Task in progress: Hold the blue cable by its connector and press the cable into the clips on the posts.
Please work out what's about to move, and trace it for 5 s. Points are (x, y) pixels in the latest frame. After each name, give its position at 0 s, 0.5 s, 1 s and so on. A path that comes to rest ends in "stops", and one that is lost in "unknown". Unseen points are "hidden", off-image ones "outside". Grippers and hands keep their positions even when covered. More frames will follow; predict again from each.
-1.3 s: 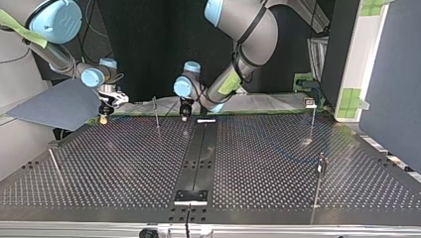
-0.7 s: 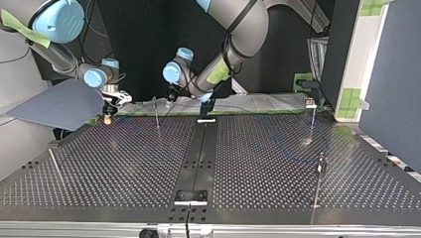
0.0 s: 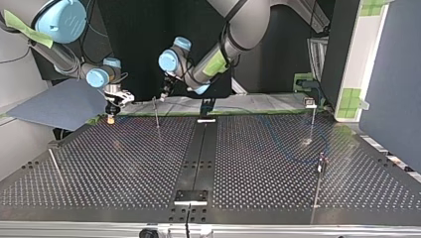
robot's left gripper: (165, 97) (161, 94) (161, 94) (157, 88) (154, 87) (168, 101) (177, 101) (180, 94) (188, 85) (199, 77) (206, 66)
robot's right gripper: (114, 119) (115, 119) (115, 119) (116, 119) (117, 119) (119, 119) (120, 119) (121, 119) (123, 118) (124, 122) (118, 133)

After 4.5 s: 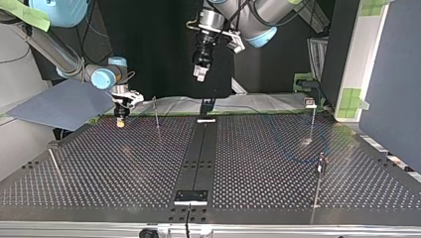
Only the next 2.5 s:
blue cable: (251, 109) (248, 111) (245, 114) (242, 116) stops
robot's left gripper: (199, 77) (206, 66) (210, 60) stops
robot's right gripper: (124, 122) (118, 133) (115, 137) stops

